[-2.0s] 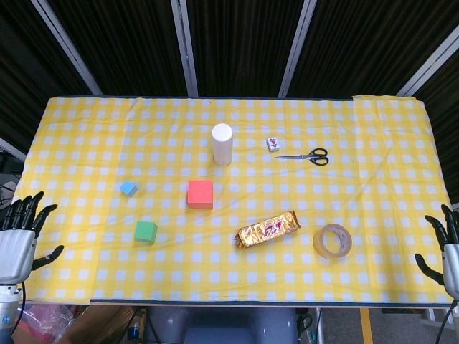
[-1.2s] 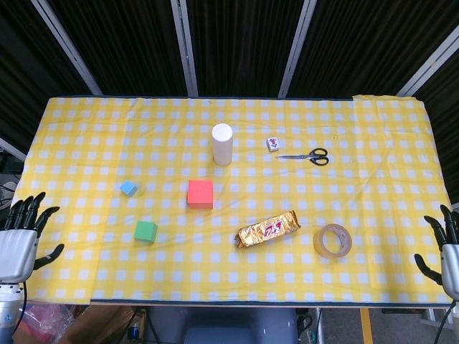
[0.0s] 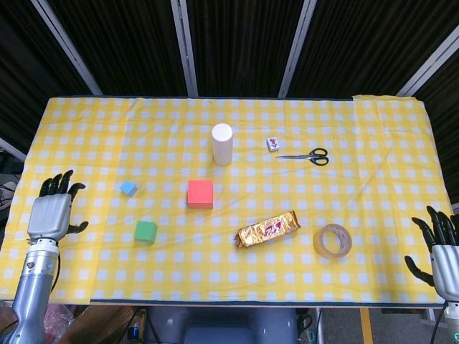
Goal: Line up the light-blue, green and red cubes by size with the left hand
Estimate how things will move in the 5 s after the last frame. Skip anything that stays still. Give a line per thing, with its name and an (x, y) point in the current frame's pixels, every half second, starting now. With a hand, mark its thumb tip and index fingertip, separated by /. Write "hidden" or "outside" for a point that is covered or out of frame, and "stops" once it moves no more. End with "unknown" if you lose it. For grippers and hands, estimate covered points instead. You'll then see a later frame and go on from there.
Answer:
green cube: (146, 231) (146, 231) (146, 231) (146, 231) (146, 231) (146, 232) (145, 232) (143, 227) (135, 210) (121, 183) (144, 178)
left robot hand: (87, 223)/(85, 186) (104, 224)/(108, 191) (117, 233)/(123, 200) (130, 240)/(137, 208) (135, 243)/(143, 213) (137, 244)/(145, 215) (137, 243)/(145, 216) (134, 237)/(141, 213) (127, 221)/(131, 197) (114, 195)/(114, 171) (137, 189)/(137, 166)
right robot hand: (406, 257)/(412, 219) (410, 258)/(417, 219) (410, 258)/(419, 219) (411, 258)/(420, 219) (412, 258)/(421, 219) (413, 258)/(422, 219) (414, 259)/(422, 219) (414, 260)/(422, 220) (413, 260)/(420, 221) stops

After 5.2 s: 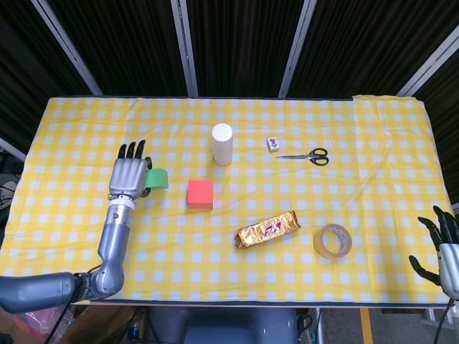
green cube: (156, 179) (159, 188) (171, 195) (175, 195) (179, 196) (182, 196) stops
left robot hand: (148, 189)/(150, 167) (151, 198)/(154, 175) (161, 205)/(166, 182) (166, 205)/(171, 182) (171, 206)/(176, 183) (174, 206)/(180, 183) (174, 206)/(180, 183) (176, 206)/(181, 183) (176, 207)/(181, 184) (176, 207)/(182, 180) (173, 207)/(180, 175)

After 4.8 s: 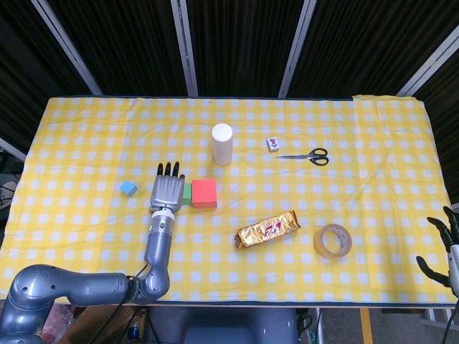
left robot hand: (176, 208)/(183, 177) (167, 205)/(174, 171) (125, 203)/(128, 164) (112, 202)/(110, 169) (123, 205)/(123, 173) (128, 206)/(128, 173) (132, 207)/(134, 176) (128, 205)/(131, 179) (123, 206)/(126, 173) (117, 205)/(119, 179) (121, 205)/(123, 177)

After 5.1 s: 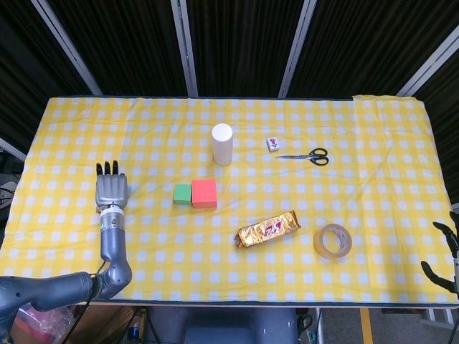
left robot hand: (121, 205)/(123, 177) (116, 202)/(117, 172) (122, 205)/(124, 172) (126, 205)/(130, 180) (121, 205)/(124, 185) (118, 205)/(120, 187) (114, 204)/(115, 186) (115, 203)/(118, 185) (115, 204)/(117, 186) (122, 202)/(124, 184) (138, 196)/(141, 178)

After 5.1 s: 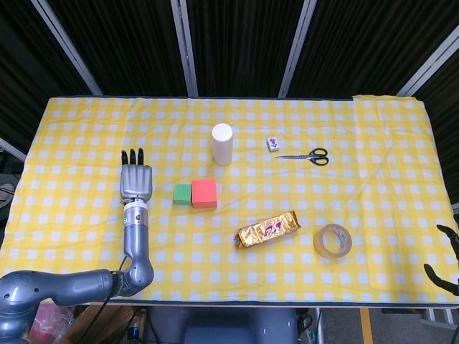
left robot hand: (143, 194)/(146, 176) (156, 196)/(158, 178) (163, 200)/(166, 182) (170, 202)/(173, 185) (174, 202)/(177, 186) (174, 202)/(178, 186) (173, 203)/(177, 186) (175, 203)/(179, 186) (176, 204)/(180, 183) (177, 205)/(181, 175) (167, 202)/(171, 168)

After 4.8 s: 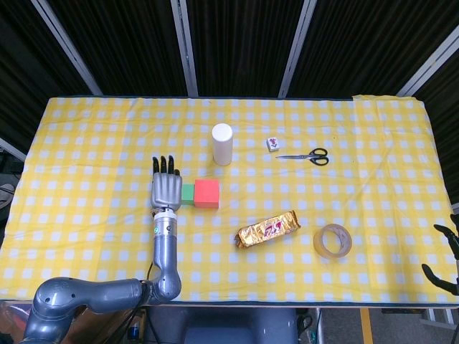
left robot hand: (174, 204)/(177, 171) (156, 199)/(161, 162) (115, 216)/(117, 180) (87, 237)/(88, 198) (74, 240)/(73, 200) (78, 229)/(77, 191) (110, 214)/(112, 178) (134, 216)/(140, 183) (151, 219)/(157, 187) (163, 220)/(169, 188) (161, 220)/(167, 187)
right robot hand: (423, 265)/(435, 226) (422, 266)/(432, 226) (422, 267)/(433, 227) (432, 263)/(448, 224) (427, 261)/(441, 221) stops

